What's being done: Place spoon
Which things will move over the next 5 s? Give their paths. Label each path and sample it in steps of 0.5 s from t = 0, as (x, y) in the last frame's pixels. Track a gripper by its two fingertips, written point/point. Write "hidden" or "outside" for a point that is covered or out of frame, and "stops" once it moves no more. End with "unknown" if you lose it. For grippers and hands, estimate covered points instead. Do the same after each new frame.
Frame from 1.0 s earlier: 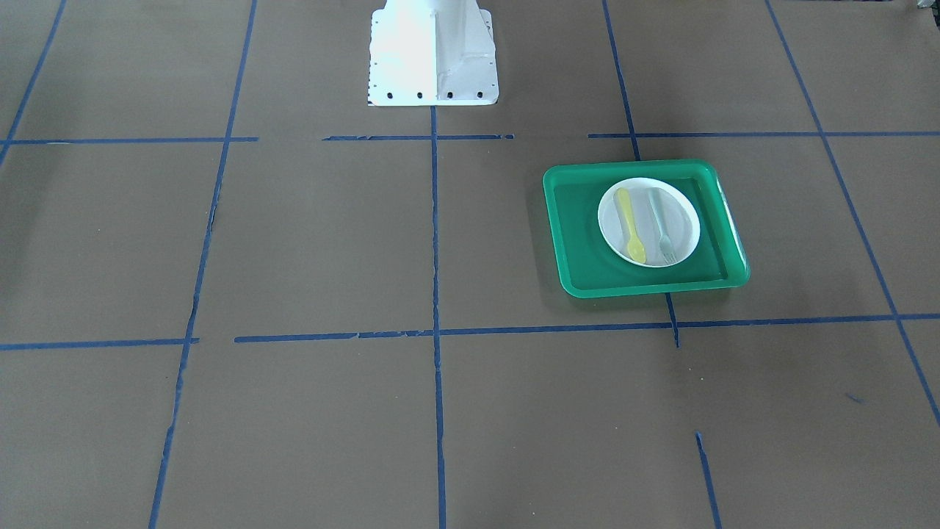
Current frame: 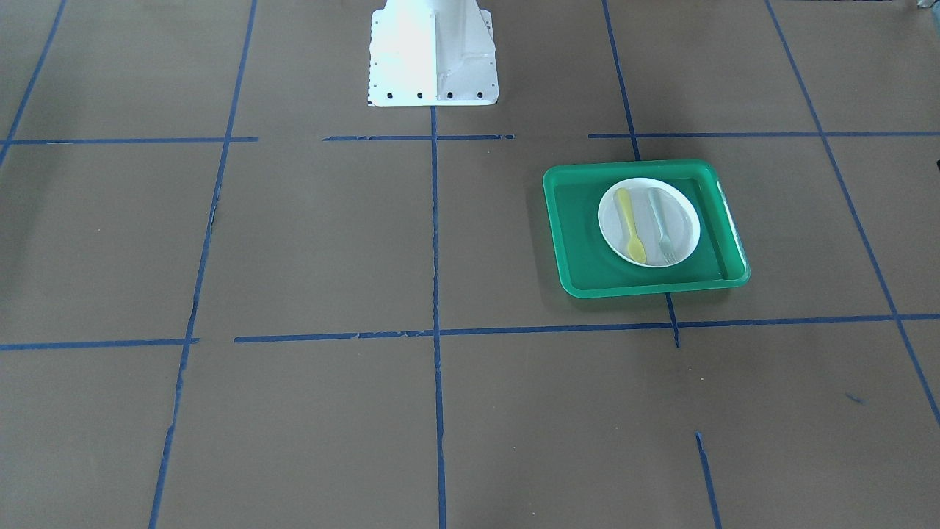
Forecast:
yellow plastic spoon: (632, 228) (632, 228) (632, 228) (632, 228) (632, 228) (632, 228) (631, 227) (627, 224) (624, 221) (609, 229) (590, 241)
robot's left gripper: outside/(935, 169) (844, 215)/(788, 206) (709, 230)/(660, 225) (664, 231)/(618, 227) (642, 231)/(614, 229) (640, 231)/(623, 230) (639, 231)/(622, 230) (634, 231)/(626, 230) (633, 224)/(625, 223) (601, 232)/(593, 233) (605, 233)/(577, 234)

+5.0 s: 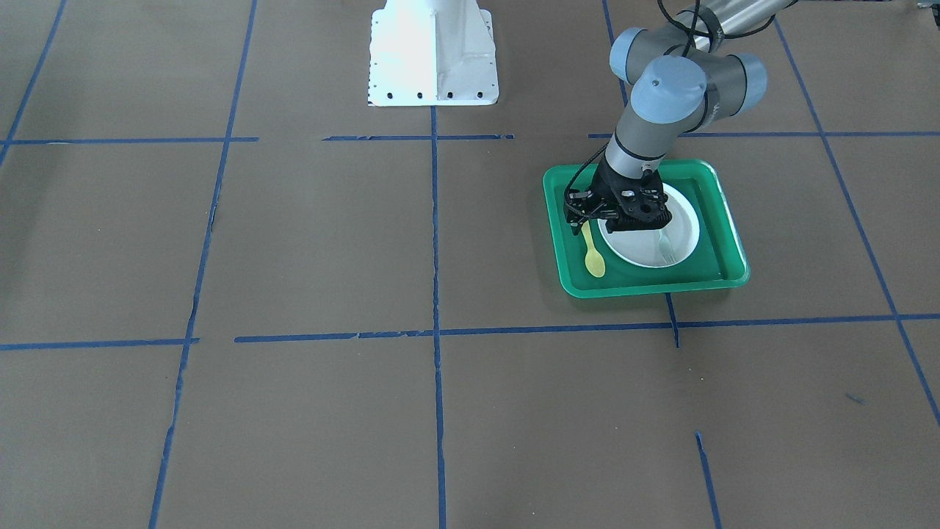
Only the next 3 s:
robot's left gripper: (605, 233)/(577, 234) (657, 230)/(609, 232) (820, 241)/(764, 234) outside/(891, 207) outside/(930, 168) outside/(929, 160) outside/(932, 160)

